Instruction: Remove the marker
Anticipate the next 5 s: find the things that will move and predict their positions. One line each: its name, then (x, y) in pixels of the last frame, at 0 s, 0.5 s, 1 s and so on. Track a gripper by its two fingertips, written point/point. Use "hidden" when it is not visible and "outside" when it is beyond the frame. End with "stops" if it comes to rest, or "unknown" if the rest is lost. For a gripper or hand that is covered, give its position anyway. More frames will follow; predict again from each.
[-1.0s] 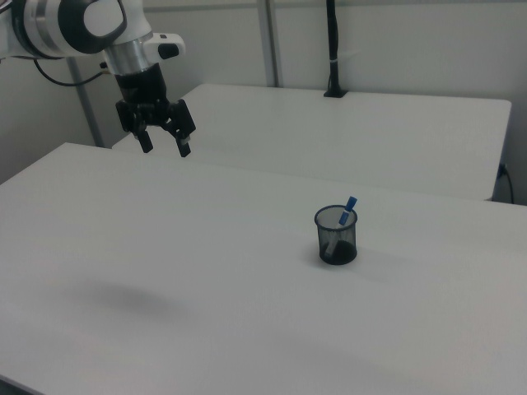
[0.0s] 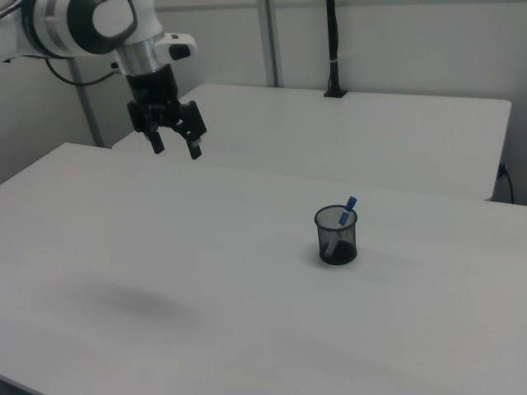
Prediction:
blue and white marker: (341, 226) (341, 226) (341, 226) (341, 226) (340, 218) (338, 191) (335, 163) (290, 188) (238, 220) (210, 240) (212, 243)
gripper: (197, 156)/(163, 152) (274, 166)/(242, 158) (351, 191)/(320, 181) (370, 204)/(345, 190) (362, 205)/(352, 199) (361, 196)/(356, 193) (355, 131)/(348, 129) (293, 156)/(287, 154) (236, 195)/(230, 194) (227, 223)/(220, 222) (232, 200)/(206, 196)

